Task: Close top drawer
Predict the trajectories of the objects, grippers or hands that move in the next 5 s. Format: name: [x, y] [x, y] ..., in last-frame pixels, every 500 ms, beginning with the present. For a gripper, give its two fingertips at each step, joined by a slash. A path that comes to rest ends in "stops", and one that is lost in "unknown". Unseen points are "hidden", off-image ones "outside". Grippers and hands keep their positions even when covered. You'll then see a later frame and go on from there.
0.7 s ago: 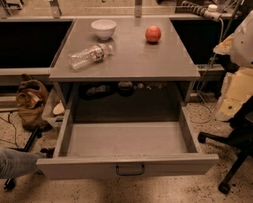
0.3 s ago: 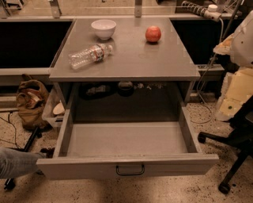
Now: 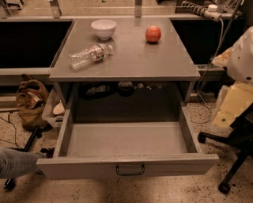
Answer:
gray drawer with black handle: [127, 128] [127, 128] [127, 128] [127, 128] [127, 128] [127, 128] [127, 127] [127, 125] [127, 119] [126, 113] [126, 106]
white robot gripper with yellow fingers: [212, 62]/[214, 130] [197, 92]/[195, 159] [183, 115]/[184, 182] [174, 128]/[179, 195] [173, 140]/[178, 199] [169, 156]/[175, 201] [162, 162]/[169, 201] [157, 160]/[163, 201] [158, 154]/[160, 201] [159, 146]/[158, 198] [159, 133]/[155, 182]

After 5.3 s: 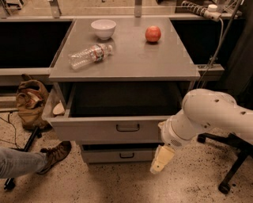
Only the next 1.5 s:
gray drawer with black handle: [126, 101] [126, 98] [126, 96] [126, 94]
white robot gripper with yellow fingers: [159, 125]/[153, 171] [159, 120]/[152, 163] [159, 115]/[152, 155] [159, 112]/[151, 149]

